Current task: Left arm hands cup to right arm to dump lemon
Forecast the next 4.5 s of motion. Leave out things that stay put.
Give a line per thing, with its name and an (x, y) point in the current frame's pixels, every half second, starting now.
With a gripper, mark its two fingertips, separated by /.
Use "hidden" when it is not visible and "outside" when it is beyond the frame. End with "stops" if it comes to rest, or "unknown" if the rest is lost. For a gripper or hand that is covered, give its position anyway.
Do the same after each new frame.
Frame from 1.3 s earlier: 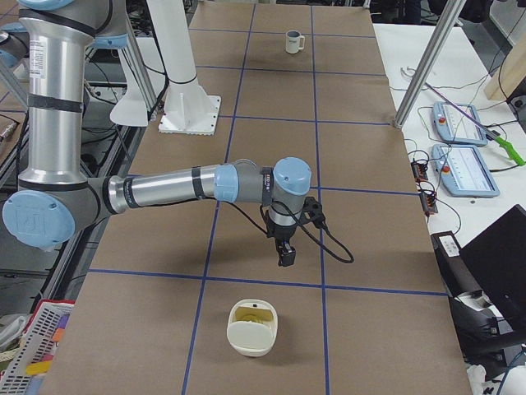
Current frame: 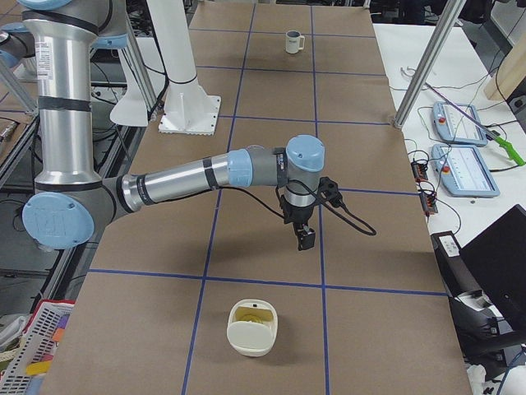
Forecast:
robot's right gripper: (288, 224)/(302, 248) (304, 220)/(319, 243) (306, 226)/(319, 250) (304, 227)/(315, 253) (307, 225)/(318, 250) (308, 223)/(320, 248) (308, 223)/(320, 248) (299, 228)/(309, 254) (292, 232)/(301, 258) (291, 232)/(300, 258)

